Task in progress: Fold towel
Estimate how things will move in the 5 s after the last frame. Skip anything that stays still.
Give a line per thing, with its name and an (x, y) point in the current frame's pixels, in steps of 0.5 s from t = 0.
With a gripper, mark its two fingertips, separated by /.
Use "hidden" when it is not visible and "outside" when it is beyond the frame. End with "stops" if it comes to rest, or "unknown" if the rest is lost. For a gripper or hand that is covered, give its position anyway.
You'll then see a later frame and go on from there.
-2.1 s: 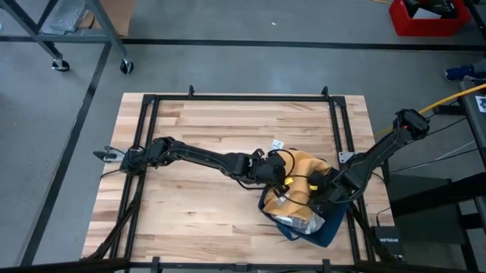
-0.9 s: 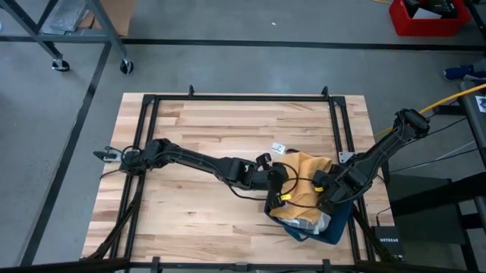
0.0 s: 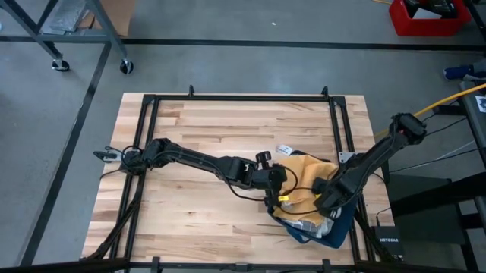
robot's left gripper: (281, 175)/(281, 175) (280, 157)/(280, 158) (281, 176)/(281, 177) (284, 185)/(284, 185) (286, 186)/(286, 186) (286, 184)/(286, 184) (291, 190)/(291, 191) (293, 181)/(293, 182) (289, 175)/(289, 175) (292, 177)/(292, 177) (285, 193)/(285, 194)
robot's right gripper: (330, 204)/(333, 196) (325, 200)/(330, 189) (325, 205)/(328, 193) (303, 196)/(307, 184) (303, 193)/(309, 182) (309, 206)/(314, 196) (303, 207)/(307, 196) (300, 198)/(306, 187) (306, 197)/(311, 187) (302, 199)/(306, 188) (303, 210)/(307, 199)

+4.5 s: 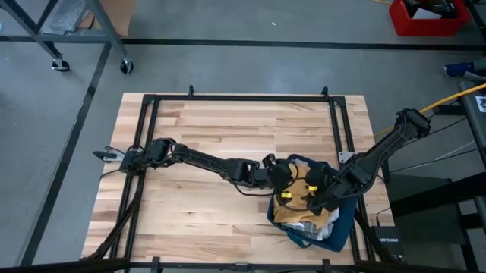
robot's left gripper: (292, 177)/(292, 177) (285, 193)/(285, 194) (282, 195)/(282, 195) (286, 193)/(286, 194) (257, 163)/(257, 163) (224, 146)/(224, 146) (210, 139)/(210, 140) (195, 139)/(195, 140) (189, 146)/(189, 146) (185, 153)/(185, 153) (181, 152)/(181, 153)
robot's right gripper: (302, 199)/(306, 188) (303, 210)/(307, 199) (306, 216)/(308, 204) (301, 212)/(303, 200) (321, 188)/(320, 173) (363, 155)/(352, 141) (388, 133)/(375, 118) (368, 139)/(359, 126) (348, 163)/(338, 152) (340, 169)/(330, 157) (331, 177)/(321, 165)

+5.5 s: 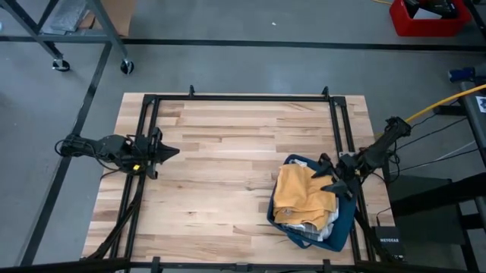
robot's right gripper: (320, 190)/(311, 178) (314, 185)/(307, 173) (315, 183)/(306, 172) (303, 165)/(299, 155) (299, 141)/(302, 132) stops

